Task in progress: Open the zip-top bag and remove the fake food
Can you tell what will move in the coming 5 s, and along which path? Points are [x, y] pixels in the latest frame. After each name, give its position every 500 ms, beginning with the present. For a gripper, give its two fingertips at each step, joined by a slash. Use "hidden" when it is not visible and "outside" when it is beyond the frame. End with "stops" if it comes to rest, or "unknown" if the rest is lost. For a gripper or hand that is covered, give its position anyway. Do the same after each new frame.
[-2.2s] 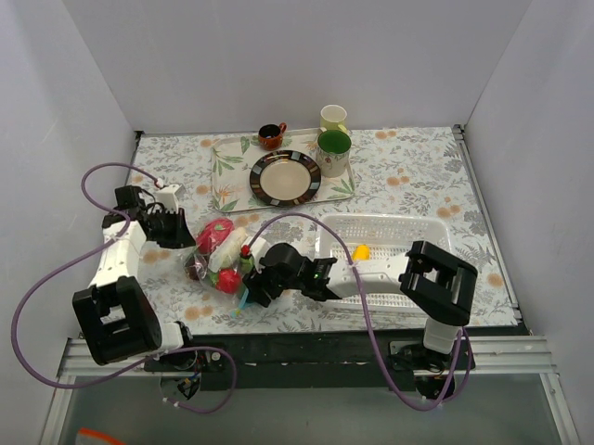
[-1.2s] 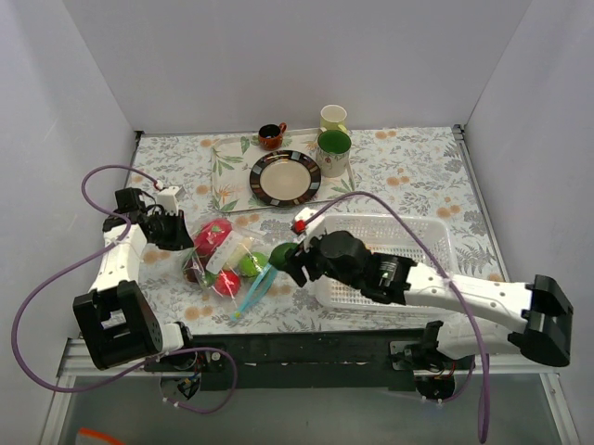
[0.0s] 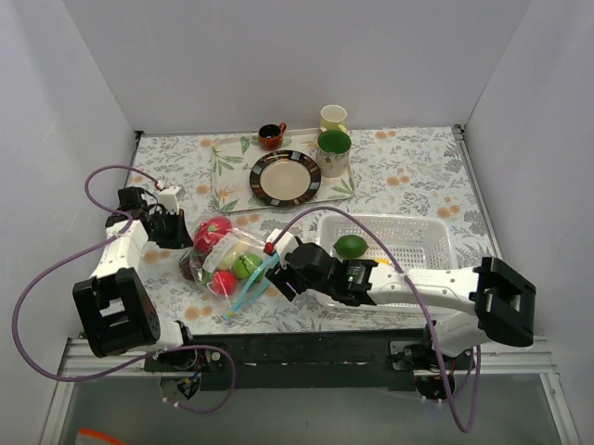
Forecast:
bright green striped melon: [247, 266] [244, 267] hidden hidden hidden [316, 238] [340, 261] [355, 279] [372, 290] stops
robot's right gripper: [275, 282]/[290, 262] [253, 296]/[269, 269] [236, 276]/[253, 251] [238, 277]/[254, 255] [248, 280]/[262, 260] [300, 242]/[323, 225] [327, 243]/[357, 232] [278, 250]/[302, 229] [263, 279]/[276, 262] [250, 275]/[261, 259] [248, 276]/[256, 263]

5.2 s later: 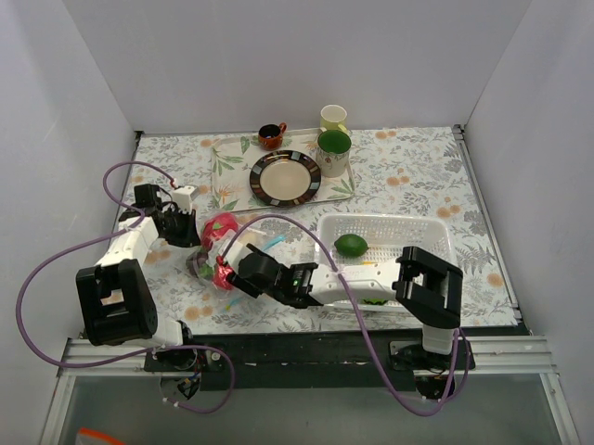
clear zip-top bag: [230, 258] [233, 256] [235, 256] [226, 258] [222, 262] [221, 264] [223, 267] [224, 269] [224, 267] [226, 262] [228, 258]
white radish with green leaves: [226, 254] [230, 252] [230, 252] [225, 258] [223, 265] [222, 267] [223, 268] stops
red tomato: [225, 276] [229, 274] [232, 272] [230, 278] [225, 285] [224, 287] [220, 288] [216, 290] [219, 289] [222, 288] [216, 283]
pink dragon fruit: [218, 230] [217, 229] [217, 229] [218, 232] [221, 236] [225, 238] [222, 238] [220, 239] [222, 238] [225, 236] [234, 233]
robot's left gripper: [199, 242]/[201, 242] [199, 243]/[201, 244] [199, 244]/[201, 244] [199, 244]/[201, 244] [202, 246]/[204, 247] [207, 250]/[209, 250] [206, 252]/[208, 253] [197, 245]/[199, 245] [201, 246]/[203, 247] [208, 251]/[209, 252] [216, 245]/[217, 246]
robot's right gripper: [244, 279]/[255, 262] [256, 278]/[269, 260] [259, 271]/[267, 259] [242, 283]/[255, 256] [230, 301]/[240, 273] [224, 304]/[235, 277] [222, 297]/[226, 285] [253, 290]/[258, 281] [243, 292]/[255, 272] [241, 289]/[253, 260] [232, 283]/[239, 253]

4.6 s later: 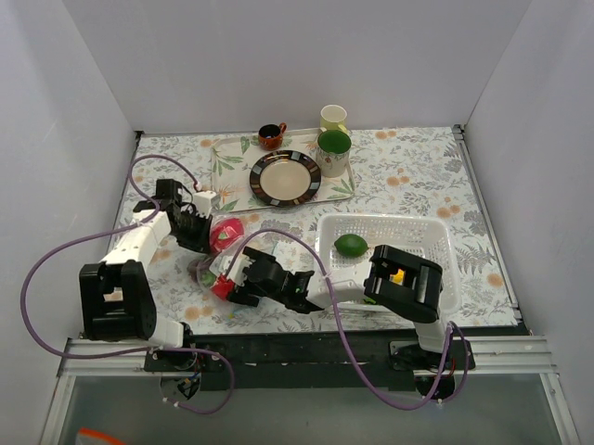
clear zip-top bag: [226, 261] [228, 257] [229, 260] [232, 261] [239, 262] [240, 262] [237, 262] stops
white radish with green leaves: [226, 266] [226, 264] [228, 263] [255, 275] [321, 224] [341, 265] stops
red tomato: [223, 287] [214, 282] [213, 284] [234, 263] [244, 261] stops
dark purple fruit: [201, 269] [204, 256] [205, 257] [207, 257] stops
pink dragon fruit: [226, 235] [236, 232] [239, 232] stops
robot's left gripper: [209, 251]/[210, 251] [216, 245]/[218, 246] [217, 246]/[219, 248] [217, 245]/[219, 246] stops
robot's right gripper: [240, 287]/[250, 258] [230, 282]/[236, 252] [230, 270]/[233, 257] [249, 284]/[254, 267] [308, 231]/[323, 222] [316, 237]/[347, 224] [259, 276]/[272, 258] [254, 284]/[254, 284] [267, 292]/[267, 292] [257, 286]/[257, 286] [236, 275]/[254, 250]

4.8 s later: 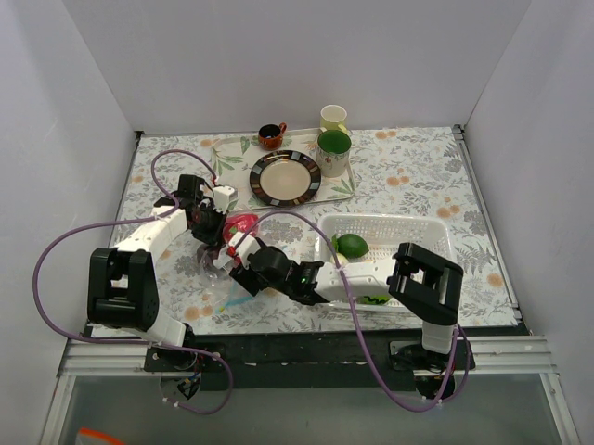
clear zip-top bag: [234, 260] [236, 260] [236, 258] [234, 254] [234, 253] [237, 256] [241, 256] [244, 250] [238, 253] [232, 257] [229, 257]
red tomato: [242, 261] [244, 260] [243, 260] [239, 258] [245, 259] [268, 263] [316, 248] hidden hidden hidden [364, 274]
dark purple fruit: [211, 258] [211, 257] [212, 257] [213, 256] [213, 259] [216, 264] [223, 262] [244, 260] [255, 259] [254, 261] hidden
pink dragon fruit: [239, 229] [240, 229] [240, 229] [241, 229] [240, 229] [237, 233] [237, 233] [236, 235] [232, 239] stops
robot's left gripper: [220, 243]/[222, 244] [220, 243]/[222, 244] [220, 243]/[222, 243] [222, 246]/[223, 246] [222, 245]/[224, 246] [213, 248]/[215, 249] [215, 220]/[217, 220] [227, 209]/[229, 210] [217, 249]/[218, 250] [205, 251]/[207, 252] [211, 250]/[213, 251]
robot's right gripper: [241, 277]/[255, 257] [248, 281]/[266, 257] [250, 281]/[271, 258] [233, 269]/[253, 247] [237, 264]/[246, 251] [260, 281]/[271, 265] [304, 258]/[321, 245] [349, 265]/[379, 259] [326, 245]/[358, 233] [284, 261]/[303, 237] [259, 280]/[270, 252]

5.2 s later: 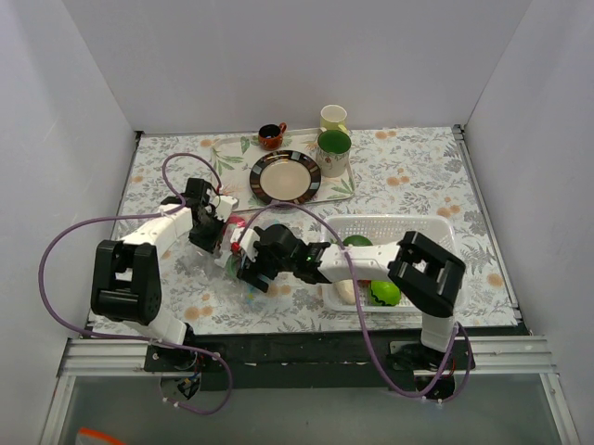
clear zip-top bag: [227, 257] [227, 257] [230, 258] [235, 257] [251, 251] [244, 253] [237, 254] [237, 254] [236, 254] [233, 254] [231, 254]
dark green lime: [357, 247] [357, 247] [357, 247] [357, 247] hidden hidden [379, 247] stops
dark purple fruit: hidden hidden [266, 267] [293, 244] [338, 241] [343, 243] [348, 245] stops
pink dragon fruit: [233, 237] [234, 236] [237, 237] [238, 237] [247, 232] [246, 235] stops
robot's left gripper: [212, 251]/[214, 251] [213, 251]/[215, 252] [214, 255]/[215, 255] [215, 254]/[216, 255] [235, 227]/[237, 228] [222, 258]/[224, 259] [218, 255]/[219, 256] stops
robot's right gripper: [247, 280]/[257, 251] [237, 277]/[246, 250] [262, 284]/[273, 258] [292, 248]/[312, 226] [346, 245]/[373, 236] [311, 223]/[338, 211] [268, 254]/[277, 245] [270, 251]/[275, 247] [266, 265]/[266, 265] [258, 264]/[258, 264] [247, 278]/[255, 264]

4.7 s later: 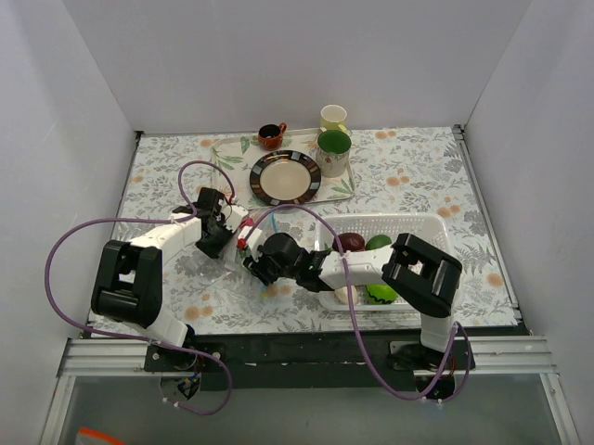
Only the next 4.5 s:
clear zip-top bag: [231, 254] [231, 254] [230, 253] [231, 252] [233, 254] [233, 264] [232, 263] [241, 260] [252, 253] [257, 248]
pink dragon fruit: [246, 237] [245, 237] [245, 237] [243, 239] [248, 244] [252, 255] [269, 263] [342, 230] [398, 238] hidden
robot's left gripper: [214, 255]/[216, 256] [214, 255]/[215, 256] [213, 256]/[214, 257] [212, 257]/[214, 259] [212, 258]/[214, 260] [212, 259]/[213, 260] [213, 258]/[214, 259] [215, 256]/[216, 257] [226, 241]/[228, 243] [219, 212]/[246, 227]
robot's right gripper: [250, 272]/[257, 262] [245, 278]/[253, 264] [236, 268]/[244, 256] [238, 265]/[243, 258] [251, 259]/[251, 259] [269, 274]/[269, 274] [286, 285]/[286, 285] [346, 242]/[346, 242] [388, 270]/[404, 271] [371, 239]/[408, 240]

